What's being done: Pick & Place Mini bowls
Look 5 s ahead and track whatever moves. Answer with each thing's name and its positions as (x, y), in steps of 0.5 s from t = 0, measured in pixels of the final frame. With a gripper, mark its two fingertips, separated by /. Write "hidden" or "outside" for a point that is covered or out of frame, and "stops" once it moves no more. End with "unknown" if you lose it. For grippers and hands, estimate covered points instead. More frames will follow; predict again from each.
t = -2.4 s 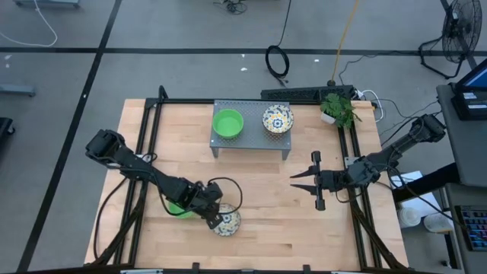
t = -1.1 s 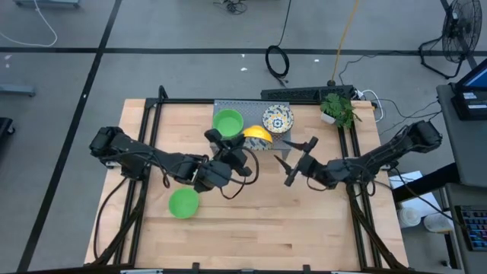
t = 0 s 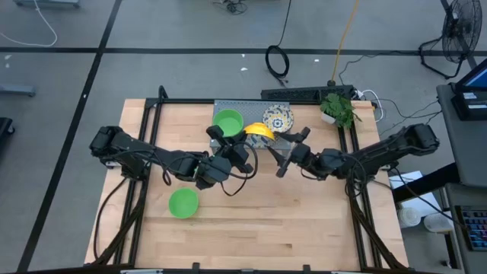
yellow bowl with floral interior: (259, 136) (264, 119) (268, 103) (273, 86) (280, 97) (283, 110) (282, 116) (279, 117) (279, 118) (280, 111) (279, 96)
robot's left gripper: (246, 130)/(246, 130) (249, 134)/(250, 134) (254, 140)/(261, 154) (253, 168)/(256, 189) (249, 165)/(252, 185) stops
robot's right gripper: (266, 145)/(274, 132) (270, 129)/(270, 128) (265, 121)/(265, 121) (281, 75)/(281, 75) (286, 88)/(286, 88) (288, 105)/(288, 105) (286, 108)/(287, 108) (284, 109)/(284, 109) (285, 111)/(285, 111) (284, 112)/(285, 111) (286, 85)/(286, 85)

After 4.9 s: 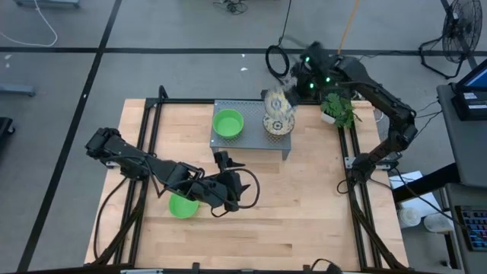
yellow bowl with floral interior: (280, 104) (276, 65) (280, 93) (282, 111) (281, 118) stops
robot's left gripper: (246, 164)/(250, 183) (247, 159)/(251, 178) (246, 162)/(251, 180) (246, 162)/(251, 180) (246, 162)/(250, 180) (246, 162)/(250, 180) (246, 162)/(250, 180) (246, 171)/(250, 189) (195, 190)/(204, 204) (163, 204)/(179, 210) (165, 207)/(181, 208)
robot's right gripper: (286, 97)/(287, 97) (280, 61)/(280, 61) (285, 89)/(285, 89) (286, 108)/(286, 108) (286, 114)/(286, 114) (285, 114)/(285, 113) (284, 111)/(288, 108) (287, 119)/(288, 112) (295, 153)/(291, 143) (307, 163)/(302, 151) (309, 162)/(305, 151)

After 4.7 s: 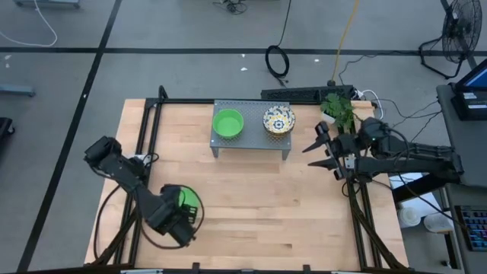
green bowl: (183, 203) (183, 203) (183, 203) (183, 203) (183, 203) (184, 203) (189, 201) (198, 178) (210, 147) (225, 122) (230, 115)
robot's left gripper: (161, 206)/(178, 208) (163, 208)/(179, 208) (157, 203)/(174, 203) (157, 204)/(169, 204) (163, 205)/(170, 204) (165, 205)/(170, 205) (170, 204)/(170, 204) (186, 183)/(186, 183) (192, 127)/(192, 127) (204, 101)/(204, 101) (219, 109)/(219, 109)

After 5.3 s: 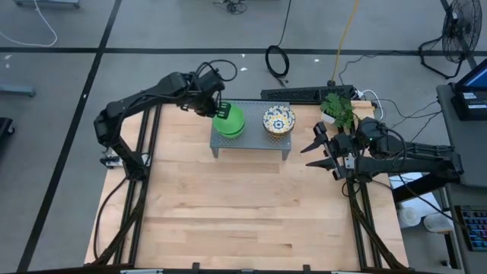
robot's left gripper: (215, 113)/(215, 113) (213, 113)/(215, 113) (217, 121)/(219, 121) (216, 140)/(215, 143) (195, 177)/(194, 180) (189, 181)/(187, 183) stops

